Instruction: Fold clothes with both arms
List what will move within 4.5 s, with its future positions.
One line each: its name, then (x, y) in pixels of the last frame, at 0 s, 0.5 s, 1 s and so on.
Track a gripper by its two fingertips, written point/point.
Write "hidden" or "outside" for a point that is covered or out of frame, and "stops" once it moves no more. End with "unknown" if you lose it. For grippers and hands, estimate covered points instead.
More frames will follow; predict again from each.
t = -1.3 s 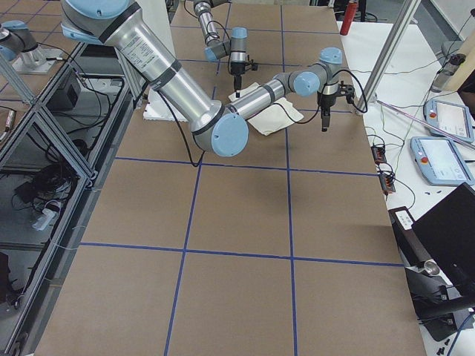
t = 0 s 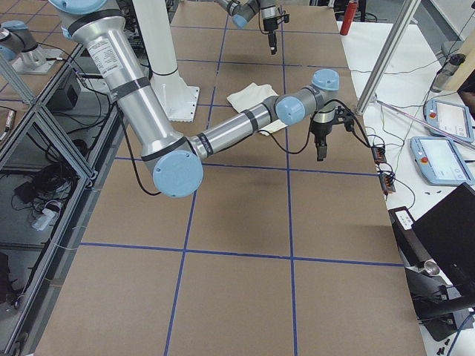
robot's left gripper: (275, 54)/(273, 56) (294, 15)/(291, 23) outside outside outside outside outside/(274, 1) stops
robot's right gripper: (317, 143)/(320, 160) (308, 179)/(314, 199) (288, 208)/(294, 233) (280, 218)/(284, 245) (273, 222)/(276, 250) (271, 226)/(272, 254) (270, 228)/(270, 255) (268, 232)/(267, 259) stops

